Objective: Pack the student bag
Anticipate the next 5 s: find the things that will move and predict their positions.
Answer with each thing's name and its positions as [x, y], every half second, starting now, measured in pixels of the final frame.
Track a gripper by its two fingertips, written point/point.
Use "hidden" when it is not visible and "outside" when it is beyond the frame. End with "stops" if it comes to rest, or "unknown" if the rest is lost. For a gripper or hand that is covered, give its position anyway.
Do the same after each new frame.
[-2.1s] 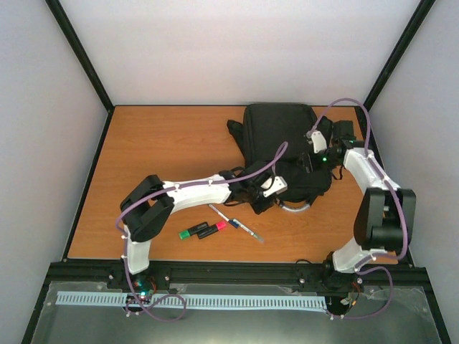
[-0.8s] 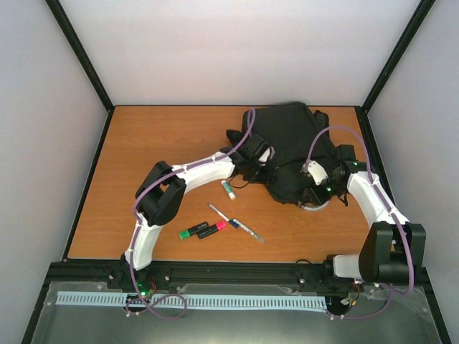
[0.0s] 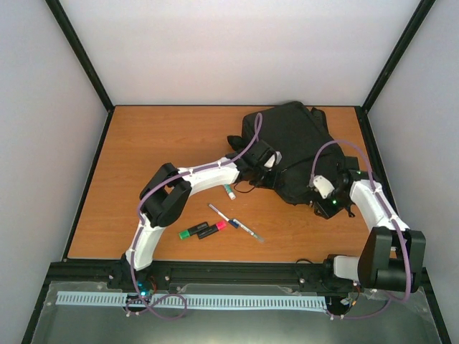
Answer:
black backpack: [294, 153] [294, 153] [294, 153] [294, 152] [293, 152] [293, 151] [291, 152] [287, 154] [283, 158] stops
robot's left gripper: [273, 184]/[284, 186] [274, 184]/[285, 185] [274, 184]/[285, 186] [271, 186]/[282, 188] [284, 197]/[291, 212] [290, 186]/[295, 201] [293, 191]/[294, 192] [278, 192]/[279, 192] [260, 190]/[260, 190] [253, 181]/[262, 197] [281, 184]/[287, 198]
robot's right gripper: [316, 213]/[323, 209] [312, 213]/[317, 209] [310, 204]/[314, 202] [313, 204]/[313, 204] [315, 204]/[315, 204] [314, 204]/[314, 204] [314, 205]/[314, 205] [325, 204]/[325, 204] [326, 204]/[326, 204] [317, 203]/[317, 203] [317, 203]/[317, 203]

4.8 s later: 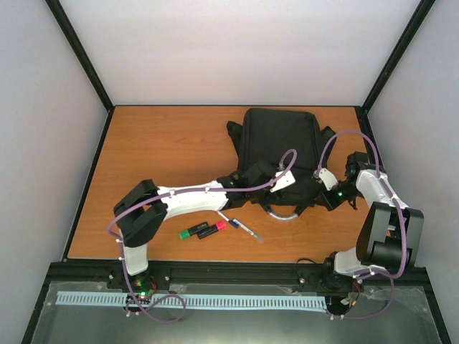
robot's left gripper: [277, 178]/[284, 193] [286, 189]/[288, 196] [283, 191]/[283, 191] [279, 193]/[279, 193] [279, 194]/[279, 194] [279, 194]/[279, 195] [290, 197]/[290, 198] [287, 182]/[300, 206] [243, 158]/[267, 172] [197, 154]/[225, 158] [179, 170]/[204, 171]
robot's right gripper: [317, 203]/[317, 203] [317, 203]/[317, 203] [321, 204]/[321, 204] [327, 192]/[327, 192] [327, 187]/[327, 187] [327, 186]/[327, 186] [326, 173]/[344, 165] [328, 162]/[351, 152] [316, 164]/[336, 151] [310, 156]/[329, 147] [303, 144]/[322, 137]

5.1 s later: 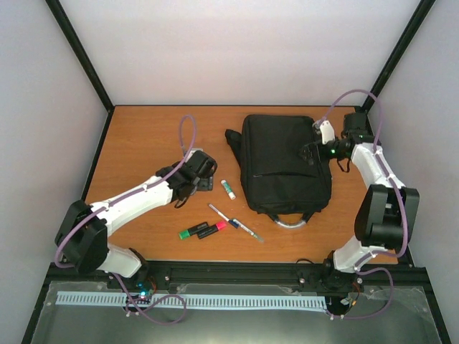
green and white glue stick: [228, 189] [228, 189] [228, 189] [228, 189] [228, 189] [228, 189] [228, 189] [228, 190] [222, 194] [216, 196] [213, 196]
robot's left gripper: [184, 175]/[207, 176] [214, 163]/[238, 160] [231, 148]/[252, 142] [254, 148]/[273, 145] [249, 145]/[271, 145] [215, 155]/[239, 154] [208, 181]/[226, 179] [215, 188]/[231, 186] [217, 192]/[229, 192] [208, 200]/[219, 201] [208, 202]/[215, 203]
robot's right gripper: [297, 154]/[316, 147] [306, 158]/[320, 152] [312, 171]/[327, 167] [310, 193]/[322, 188] [317, 192]/[329, 185] [295, 175]/[305, 166] [292, 179]/[302, 170] stops

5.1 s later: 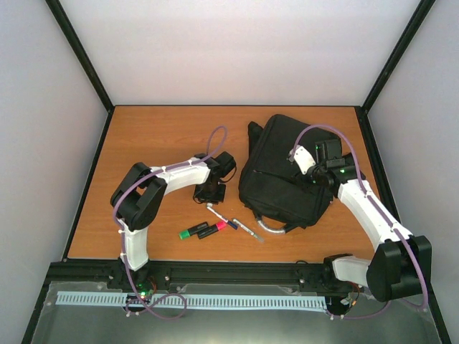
green and white glue stick: [212, 196] hidden hidden [270, 181] [283, 179] [281, 176] stops
robot's left gripper: [209, 202]/[213, 203] [209, 198]/[214, 199] [236, 182]/[240, 183] [268, 195]/[271, 196] [278, 184]/[282, 185] [275, 179]/[279, 180] [278, 180]/[282, 181] [278, 180]/[282, 181] [279, 179]/[283, 179] [279, 178]/[282, 179] [276, 175]/[281, 176]
robot's right gripper: [292, 178]/[301, 170] [292, 181]/[300, 171] [294, 177]/[296, 174] [298, 167]/[298, 167] [294, 170]/[294, 170] [288, 181]/[298, 171] [284, 188]/[301, 168] [292, 180]/[304, 167] [295, 177]/[300, 171] [291, 184]/[305, 167] [299, 174]/[300, 173]

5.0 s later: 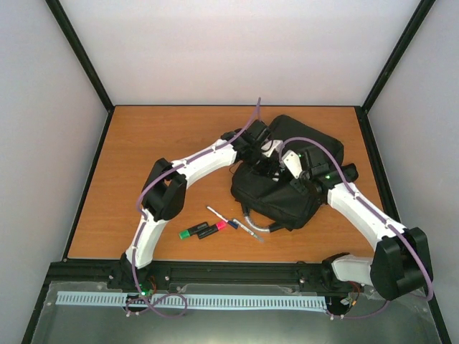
robot's left gripper: [277, 176]/[280, 176] [264, 171]/[274, 174] [271, 188]/[271, 188] [292, 184]/[292, 184] [285, 186]/[285, 186] [249, 200]/[255, 202] [221, 211]/[232, 215] [239, 221]/[249, 225] [245, 226]/[255, 230] [245, 224]/[257, 228] [242, 228]/[257, 232]

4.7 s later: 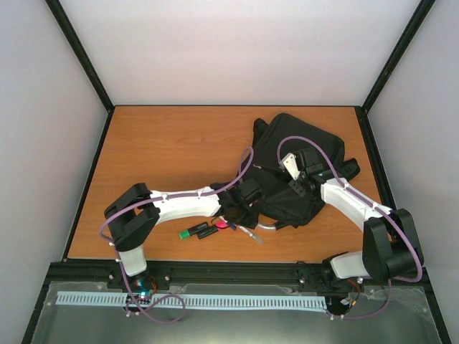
silver pen with clear cap: [247, 231] [247, 231] [250, 229] [239, 224] [236, 217] [231, 209] [228, 194] [221, 191] [221, 191] [228, 193] [232, 192]
robot's left gripper: [245, 221]/[258, 224] [240, 232]/[255, 236] [242, 224]/[253, 228] [237, 217]/[242, 219] [236, 212]/[239, 213] [231, 205]/[233, 205] [227, 193]/[229, 193] [217, 187]/[225, 188] [214, 197]/[223, 198] [221, 200]/[230, 201] [224, 200]/[234, 202]

